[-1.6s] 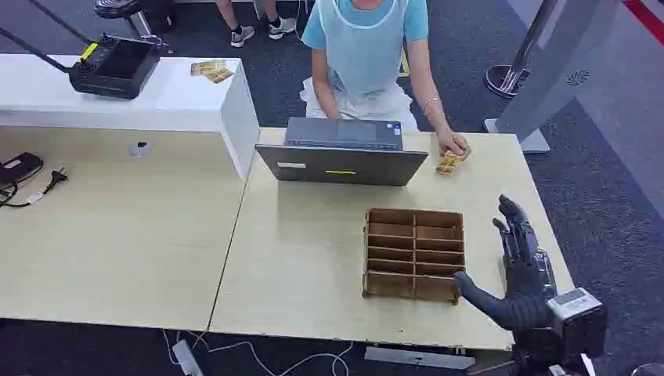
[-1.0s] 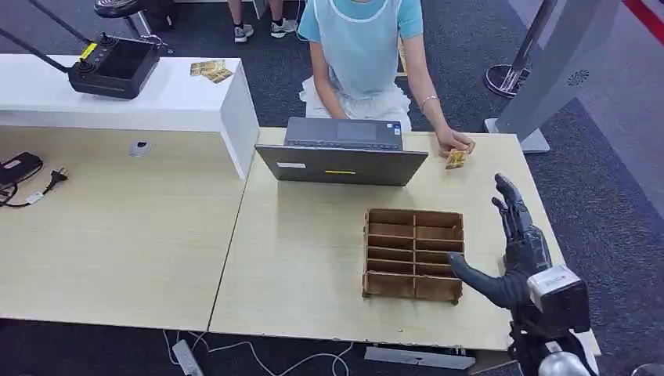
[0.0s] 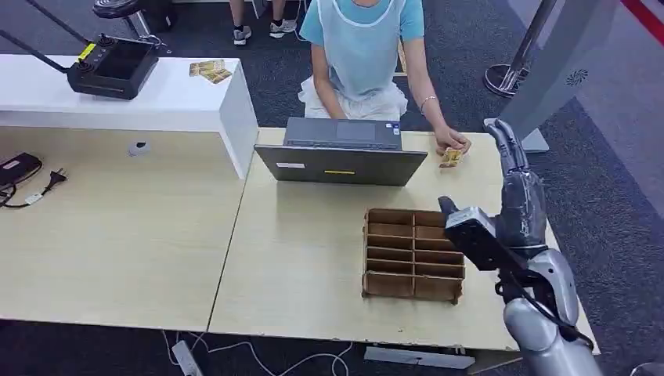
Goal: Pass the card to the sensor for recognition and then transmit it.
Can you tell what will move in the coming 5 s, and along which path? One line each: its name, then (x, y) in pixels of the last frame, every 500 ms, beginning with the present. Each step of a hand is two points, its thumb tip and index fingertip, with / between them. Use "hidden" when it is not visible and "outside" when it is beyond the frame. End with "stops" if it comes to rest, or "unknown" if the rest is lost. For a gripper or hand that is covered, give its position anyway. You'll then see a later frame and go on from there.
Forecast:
yellow printed card: (451, 157) (451, 157) (451, 157) (460, 148) (481, 126) (502, 104) (510, 101) (524, 95) (530, 92) (537, 76) (535, 67)
robot hand: (442, 199)/(487, 123) (459, 167)/(502, 97) (475, 136)/(517, 71) (490, 115)/(529, 56) (501, 110)/(537, 58) (511, 106)/(545, 59) (517, 104)/(548, 60) (525, 100)/(538, 82) (533, 98)/(542, 85) (541, 79)/(552, 67) (545, 70)/(558, 62)
human hand on the right: (443, 151)/(461, 149) (443, 151)/(461, 149) (443, 151)/(461, 149) (452, 142)/(469, 141) (475, 120)/(491, 121) (498, 98)/(512, 101) (505, 98)/(521, 98) (516, 90)/(528, 88) (518, 91)/(531, 88) (488, 110)/(503, 108) (437, 135)/(460, 141)

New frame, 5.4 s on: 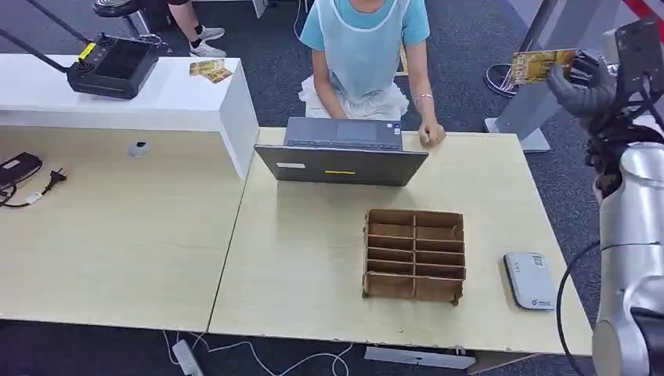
yellow printed card: (545, 65) (595, 99) (638, 139) (662, 182) (659, 218) (639, 239) (609, 259) (579, 265) (555, 269) (566, 306) (575, 316)
robot hand: (555, 69)/(572, 61) (606, 103)/(624, 95) (632, 125)/(651, 117) outside outside (653, 240)/(662, 231) (625, 259)/(637, 245) (593, 265)/(604, 253) (567, 270)/(577, 258) (577, 307)/(588, 295) (587, 319)/(599, 307)
human hand on the left: outside outside outside outside outside (371, 106)/(366, 112) (358, 1)/(366, 0) (356, 83)/(355, 88) outside outside outside

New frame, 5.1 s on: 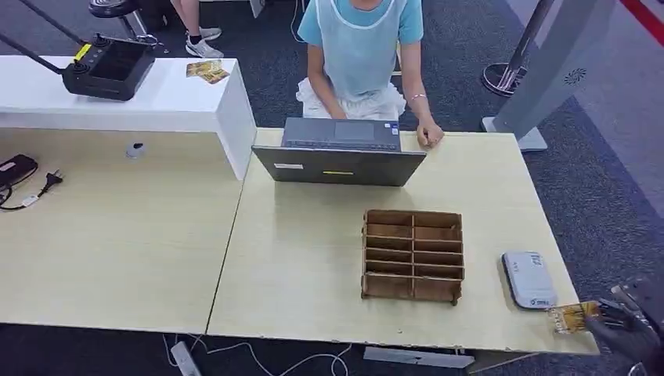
yellow printed card: (576, 317) (523, 247) (511, 235) (527, 232) (529, 236) (532, 240) (535, 245) (537, 249) (537, 251) (536, 253) (536, 258)
robot hand: (588, 320)/(601, 307) (532, 249)/(543, 239) (521, 236)/(532, 224) (537, 233)/(548, 222) (540, 237)/(551, 227) (542, 242)/(553, 231) (545, 247)/(557, 235) (548, 251)/(559, 239) (548, 252)/(558, 241) (547, 254)/(558, 243) (547, 259)/(558, 249)

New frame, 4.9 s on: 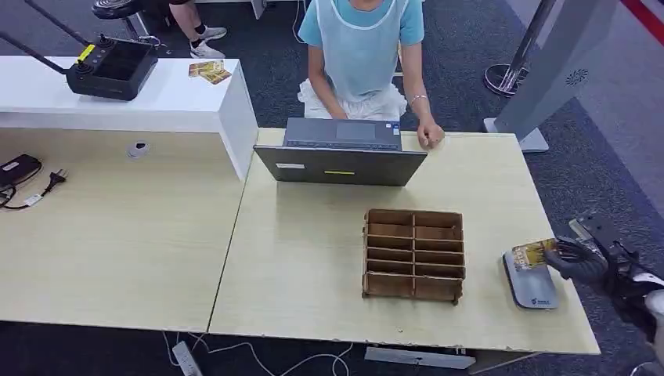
yellow printed card: (535, 254) (538, 273) (543, 269) (538, 263) (536, 248) (538, 220) (541, 191) (524, 145) (503, 112) (507, 73) (481, 69)
robot hand: (547, 256)/(557, 245) (550, 274)/(560, 264) (552, 270)/(561, 260) (547, 264)/(557, 254) (546, 249)/(557, 239) (549, 221)/(560, 210) (552, 193)/(564, 182) (535, 149)/(548, 137) (516, 114)/(526, 103) (513, 83)/(520, 62) (486, 78)/(493, 56)
human hand on the right: (422, 140)/(431, 143) (422, 140)/(431, 143) (422, 140)/(431, 143) (422, 140)/(431, 143) (422, 140)/(431, 143) (423, 140)/(431, 143) (423, 140)/(431, 143) (423, 140)/(432, 143) (423, 140)/(432, 143) (424, 140)/(433, 143) (437, 131)/(437, 139)

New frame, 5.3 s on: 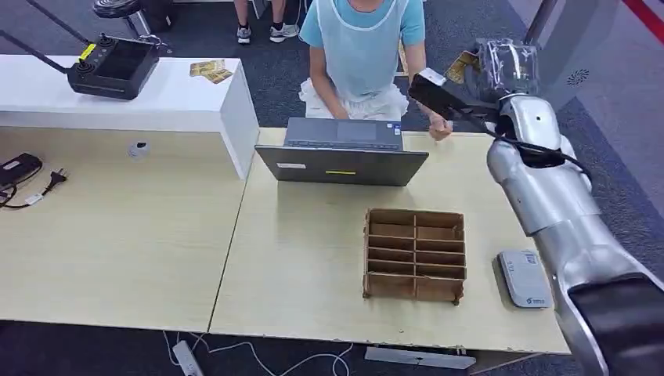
yellow printed card: (465, 66) (451, 72) (450, 76) (448, 80) (444, 90) (437, 109) (429, 127) (426, 135) stops
robot hand: (470, 75)/(477, 52) (456, 80)/(462, 57) (456, 87)/(468, 49) (456, 94)/(474, 41) (462, 117)/(483, 55) (477, 162)/(494, 101) (491, 207)/(506, 148) (481, 243)/(494, 186) (454, 273)/(468, 219) (426, 302)/(441, 251) (422, 290)/(422, 280)
human hand on the right: (444, 126)/(440, 136) (445, 83)/(452, 95) (446, 83)/(456, 95) (447, 83)/(459, 95) (445, 91)/(455, 103) (436, 109)/(442, 120) (427, 128)/(430, 138) (423, 135)/(424, 145) stops

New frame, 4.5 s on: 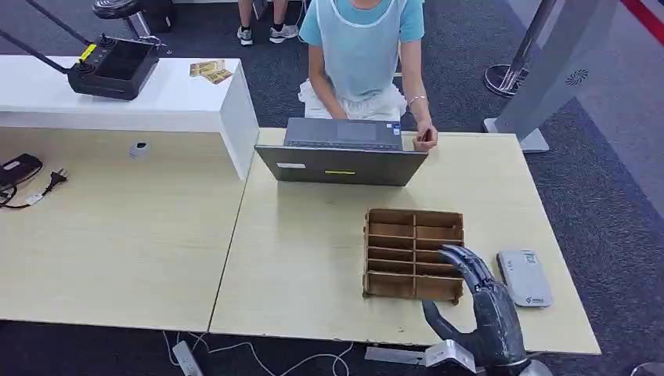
robot hand: (426, 302)/(441, 251) (422, 290)/(422, 280) (433, 273)/(447, 212) (434, 265)/(442, 222) (438, 272)/(444, 235) (442, 279)/(447, 248) (445, 285)/(448, 256) (446, 289)/(449, 256) (449, 288)/(451, 260) (452, 286)/(452, 266) (452, 284)/(451, 269)

